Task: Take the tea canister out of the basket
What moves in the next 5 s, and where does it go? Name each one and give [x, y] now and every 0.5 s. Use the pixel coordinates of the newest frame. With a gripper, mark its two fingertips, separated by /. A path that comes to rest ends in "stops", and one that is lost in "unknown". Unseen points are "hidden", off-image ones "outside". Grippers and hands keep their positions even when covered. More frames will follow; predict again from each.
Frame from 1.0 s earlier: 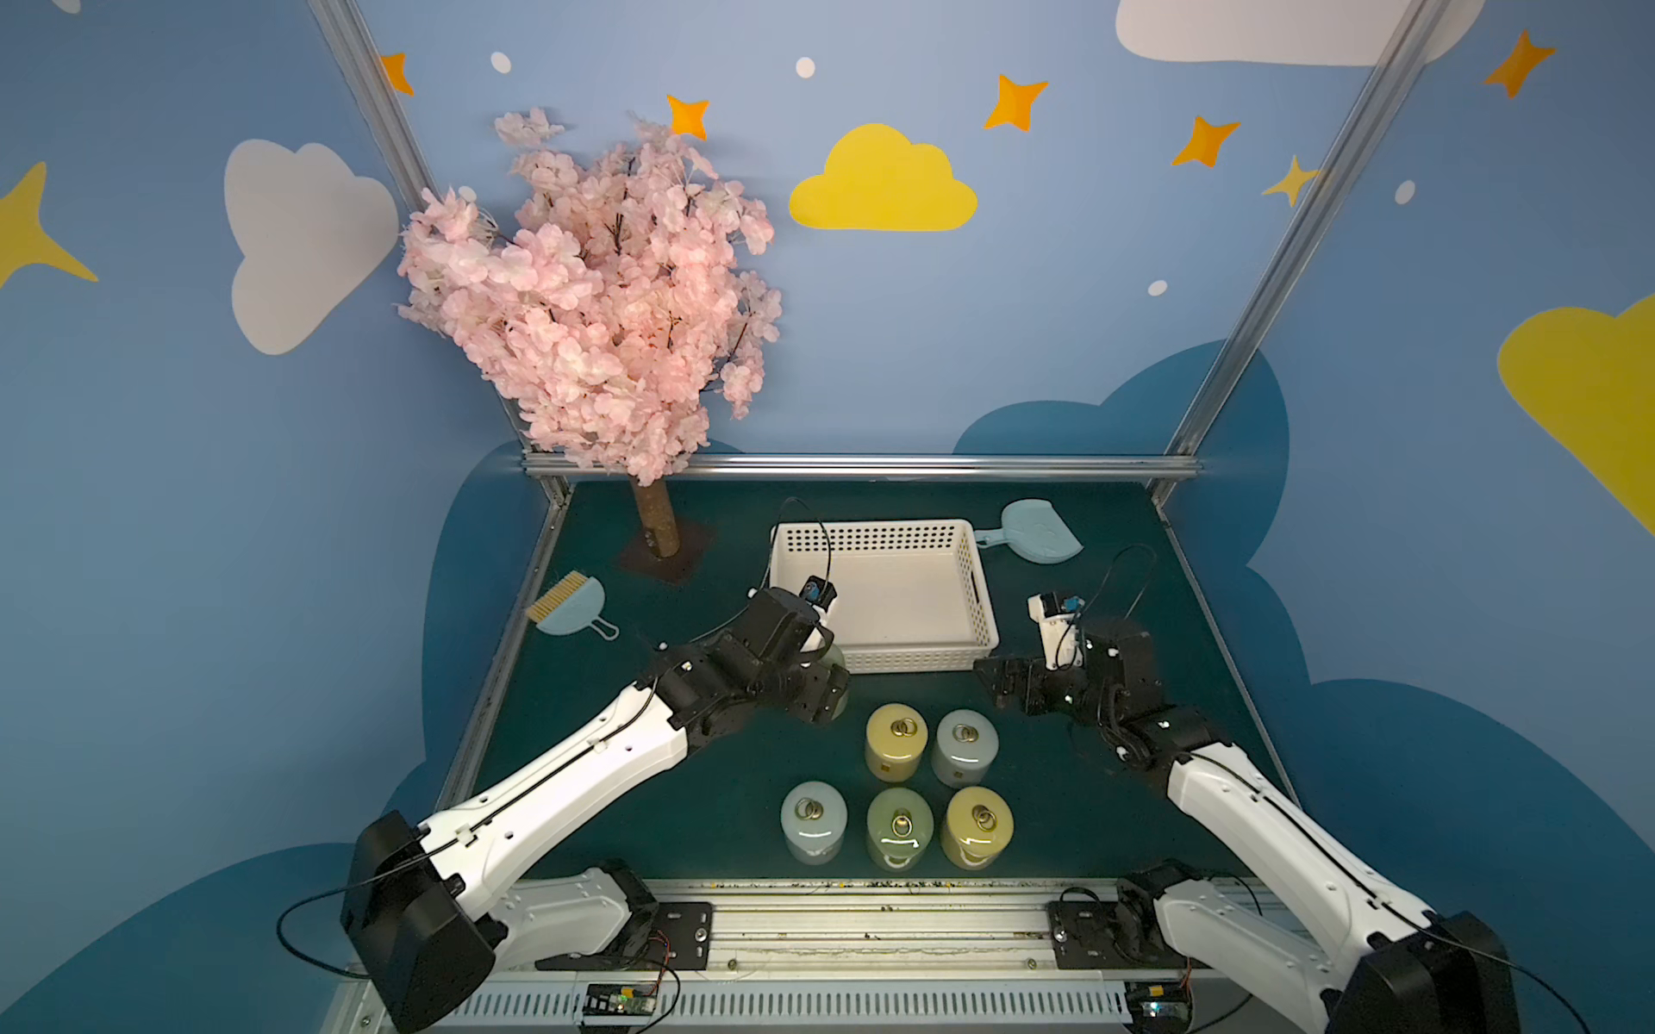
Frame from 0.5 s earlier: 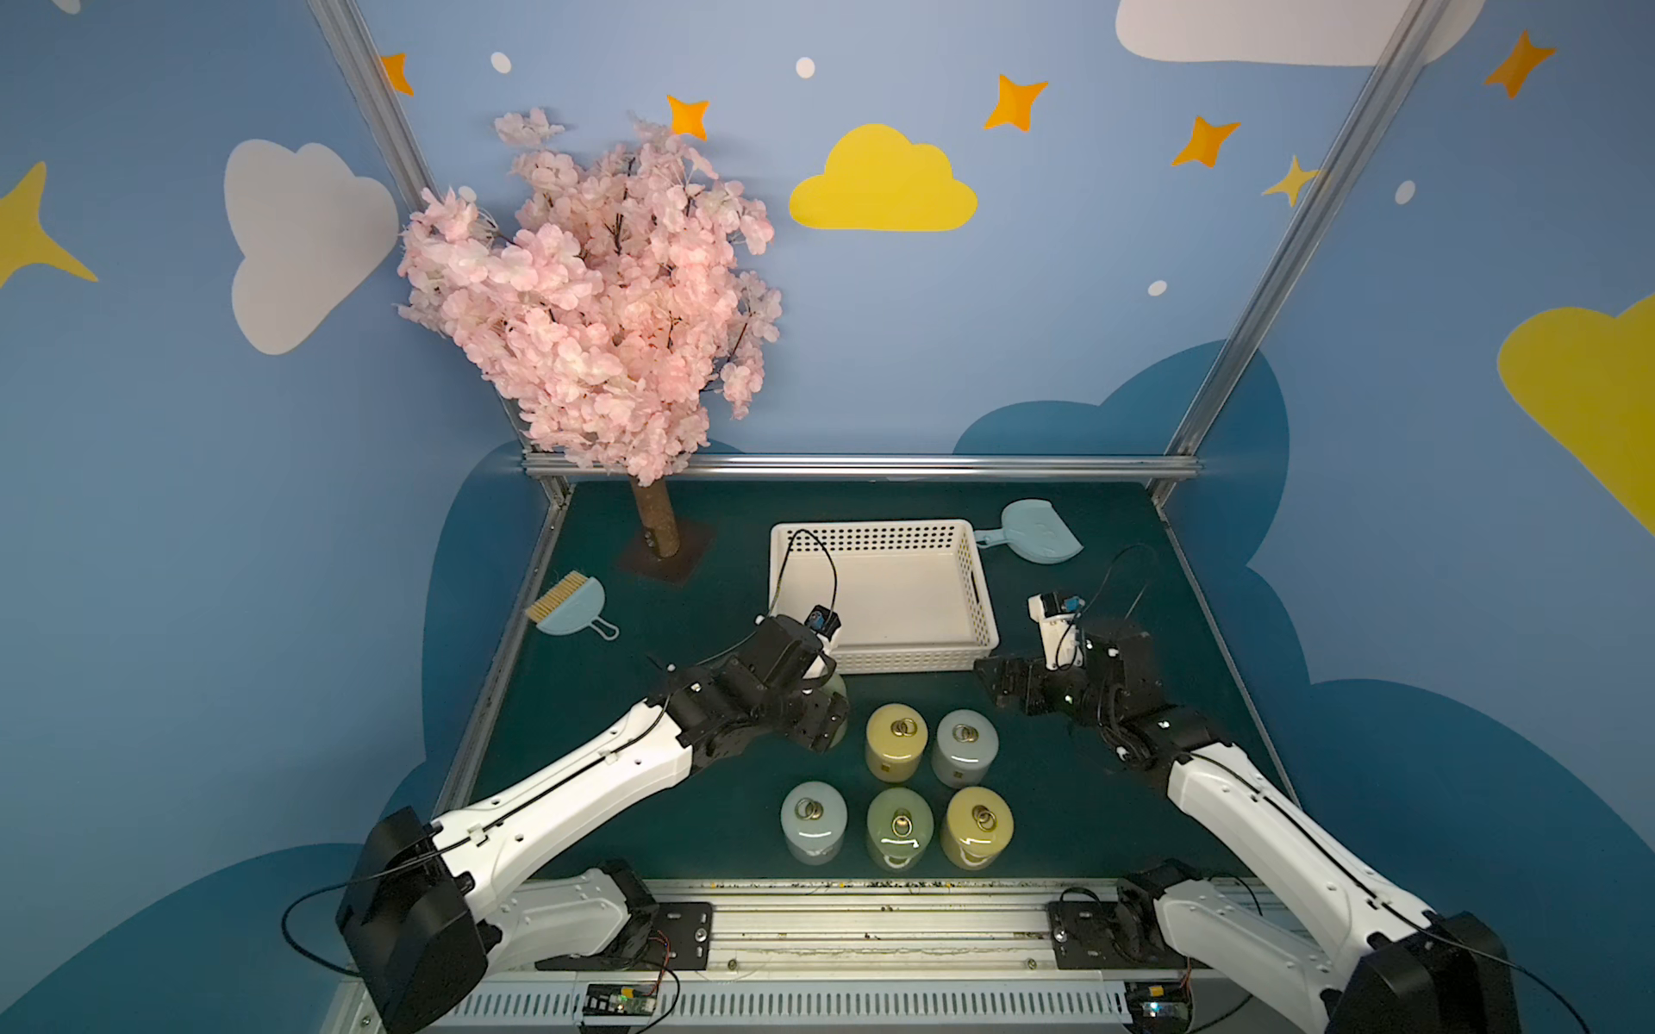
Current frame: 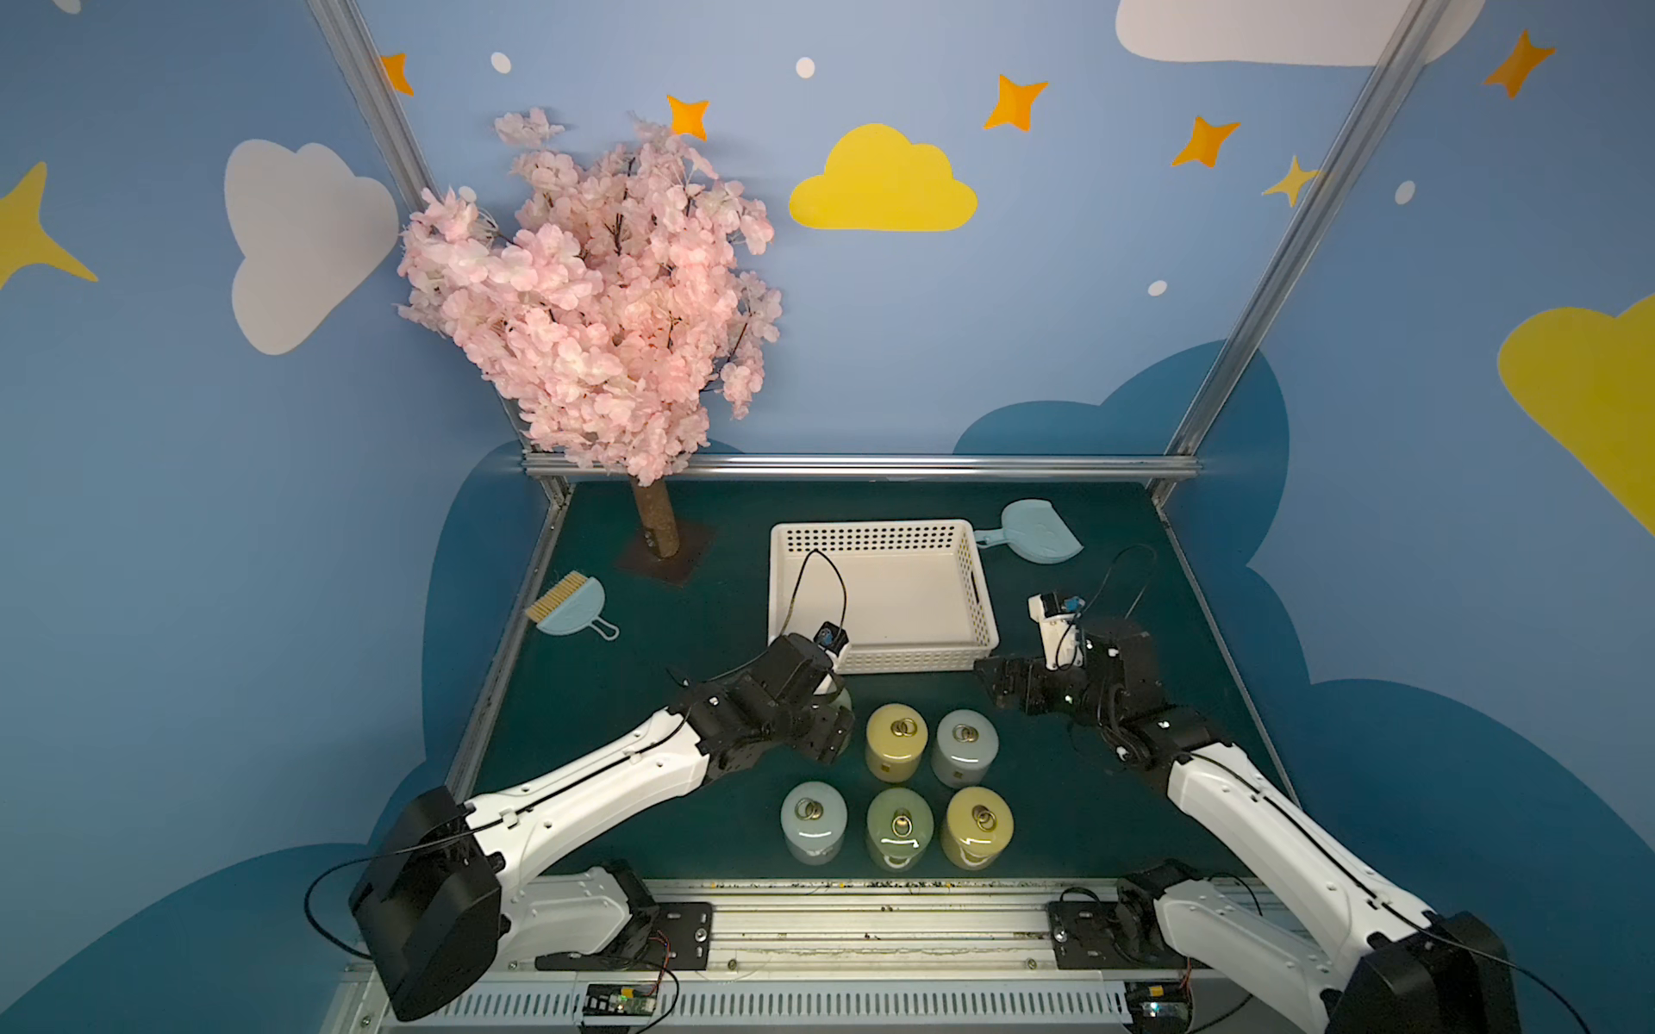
left gripper: [830, 755]/[846, 713] [833, 763]/[848, 721] [832, 766]/[848, 724] [830, 773]/[846, 732] [840, 778]/[861, 732] [830, 737]/[843, 693] [783, 711]/[791, 670] [741, 697]/[746, 660] [698, 682]/[701, 649] stops
right gripper: [990, 706]/[977, 664] [990, 706]/[977, 664] [991, 706]/[978, 664] [993, 703]/[980, 662] [1011, 708]/[1001, 667] [1027, 708]/[1019, 664] [1046, 696]/[1042, 655] [1065, 681]/[1065, 644] [1084, 667]/[1089, 633] [1078, 662]/[1081, 631] [1052, 664]/[1055, 631]

